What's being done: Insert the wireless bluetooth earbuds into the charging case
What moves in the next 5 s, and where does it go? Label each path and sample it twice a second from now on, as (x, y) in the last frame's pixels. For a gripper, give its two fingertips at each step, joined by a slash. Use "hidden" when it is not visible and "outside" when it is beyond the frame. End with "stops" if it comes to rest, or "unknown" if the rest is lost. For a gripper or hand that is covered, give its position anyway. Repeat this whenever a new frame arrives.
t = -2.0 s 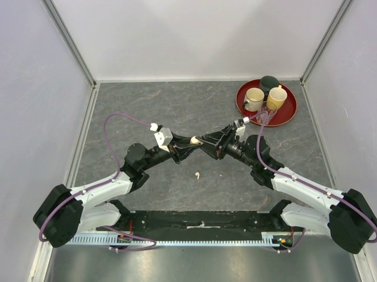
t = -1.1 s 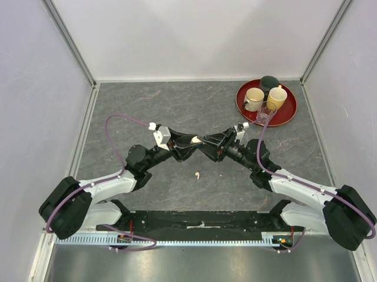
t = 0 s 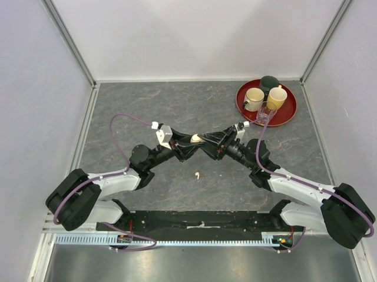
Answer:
cream charging case: (197, 139) (196, 139) (196, 139) (194, 144) (186, 150) (183, 152) (182, 152) (181, 152) (181, 153) (178, 153) (170, 152)
robot's left gripper: (201, 137)/(204, 142) (201, 137)/(204, 142) (202, 138)/(204, 141) (198, 144)/(200, 148) (188, 148)/(190, 152) (187, 150)/(189, 154) (188, 152)/(190, 156) (186, 151)/(188, 155) (187, 154)/(189, 159) (184, 155)/(186, 159) (176, 150)/(178, 155)
robot's right gripper: (198, 136)/(197, 144) (198, 137)/(197, 144) (197, 136)/(197, 144) (197, 134)/(202, 143) (192, 140)/(204, 139) (189, 150)/(198, 144) (186, 154)/(195, 148) (184, 152)/(193, 146) (181, 143)/(192, 138) (182, 138)/(193, 134) (185, 142)/(194, 140)

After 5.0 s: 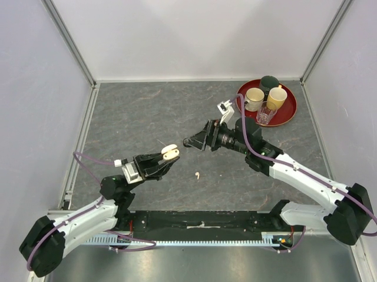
cream charging case: (170, 152) (172, 150) (176, 149) (176, 148) (176, 148) (176, 148) (167, 147) (154, 149) (155, 152) stops
robot's left gripper: (176, 151)/(179, 156) (177, 149)/(180, 154) (182, 148)/(184, 153) (182, 148)/(184, 153) (182, 148)/(184, 153) (182, 148)/(185, 153) (176, 147)/(179, 152) (159, 147)/(162, 151) (162, 150)/(165, 154) stops
robot's right gripper: (185, 141)/(194, 139) (184, 147)/(187, 145) (179, 151)/(182, 151) (179, 151)/(180, 151) (179, 151)/(181, 150) (179, 151)/(182, 150) (184, 149)/(192, 146) (201, 158)/(210, 158) (197, 170)/(205, 169) (195, 174)/(202, 172) (194, 173)/(201, 172)

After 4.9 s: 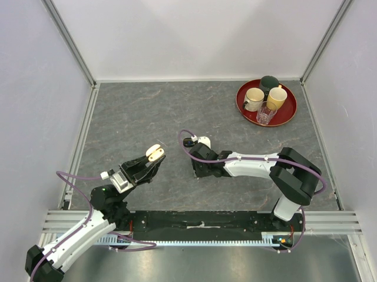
cream charging case: (155, 153) (156, 152) (156, 152) (156, 152) (156, 152) (156, 152) (157, 151) (160, 149) (164, 148) (166, 148) (167, 149)
white earbud: (197, 175) (197, 175) (197, 175) hidden hidden hidden hidden hidden (192, 146) (183, 147) (175, 148)
robot's left gripper: (161, 150)/(165, 154) (162, 150)/(166, 154) (162, 150)/(166, 154) (162, 150)/(166, 154) (162, 150)/(166, 154) (162, 150)/(166, 154) (162, 150)/(166, 154) (166, 147)/(170, 151) (169, 147)/(172, 151) (171, 148)/(174, 152) (173, 148)/(176, 152)
robot's right gripper: (194, 173)/(201, 171) (194, 173)/(199, 172) (195, 173)/(200, 171) (195, 173)/(199, 172) (195, 173)/(200, 172) (196, 173)/(199, 172) (197, 162)/(199, 161) (202, 141)/(205, 140) (189, 148)/(192, 146) (181, 148)/(184, 146) (173, 146)/(176, 144)

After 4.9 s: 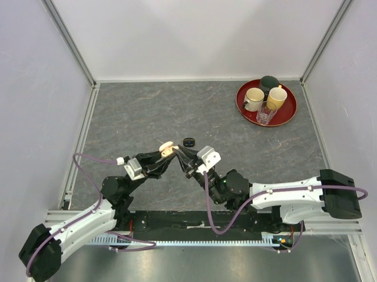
cream charging case: (167, 149) (167, 149) (166, 149) (166, 149) (167, 150) (167, 150) (167, 150) (167, 149) (164, 148) (158, 147) (148, 146)
white earbud: (176, 148) (171, 149) (169, 148) (170, 148) (171, 148) (172, 149) (172, 150) (171, 150) (168, 149) (163, 147) (154, 146)
robot's left gripper: (173, 148)/(176, 152) (173, 148)/(176, 152) (173, 148)/(176, 152) (172, 149)/(175, 153) (173, 149)/(176, 153) (173, 149)/(176, 153) (173, 149)/(176, 153) (172, 148)/(175, 152) (170, 147)/(173, 151) (165, 145)/(168, 150) (156, 143)/(159, 148)
robot's right gripper: (174, 148)/(176, 145) (168, 148)/(171, 145) (166, 147)/(169, 145) (169, 145)/(171, 142) (169, 147)/(172, 144) (170, 148)/(172, 146) (170, 150)/(172, 147) (165, 155)/(178, 141) (185, 127)/(206, 118) (201, 121)/(218, 124) (174, 155)/(186, 152)

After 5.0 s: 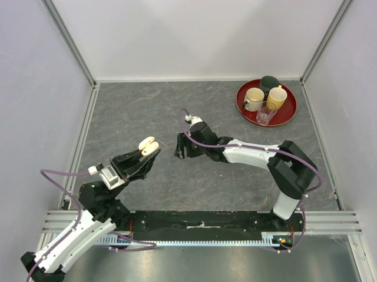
cream charging case: (148, 146) (144, 147) stops
robot's right gripper: (175, 154)/(188, 151) (155, 165)/(164, 160) (143, 169)/(151, 163) (139, 175)/(146, 168) (140, 177)/(145, 171) (140, 176)/(144, 171) (140, 175)/(142, 172) (138, 176)/(142, 172) (139, 175)/(143, 171) (140, 175)/(142, 172) (150, 174)/(152, 173)

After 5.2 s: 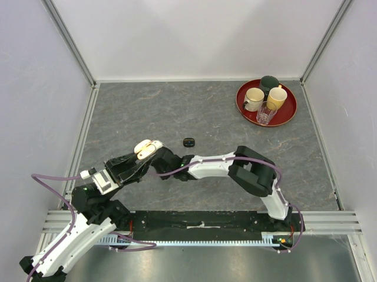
cream charging case: (145, 149) (145, 149) (145, 149) (146, 149) (147, 148) (147, 149) (148, 148) (151, 145) (158, 142) (163, 142) (167, 143)
white earbud: (151, 149) (151, 149) (151, 149) (152, 149) (152, 148) (153, 149) (154, 148) (157, 145) (164, 143) (168, 143) (171, 143)
white earbud: hidden hidden hidden hidden hidden hidden hidden hidden (205, 137) (193, 139) (181, 143)
robot's left gripper: (153, 146)/(156, 151) (154, 146)/(157, 151) (154, 146)/(157, 151) (154, 146)/(157, 151) (155, 145)/(158, 150) (155, 145)/(159, 150) (155, 145)/(159, 150) (158, 143)/(162, 147) (165, 141)/(168, 145) (169, 142)/(172, 146) (173, 142)/(176, 146)
robot's right gripper: (159, 172)/(161, 170) (198, 162)/(200, 162) (197, 163)/(203, 162) (195, 165)/(200, 163) (195, 165)/(200, 164) (196, 165)/(200, 164) (197, 164)/(200, 164) (206, 142)/(208, 142) (210, 128)/(212, 128) (188, 145)/(190, 143) (179, 145)/(181, 142)

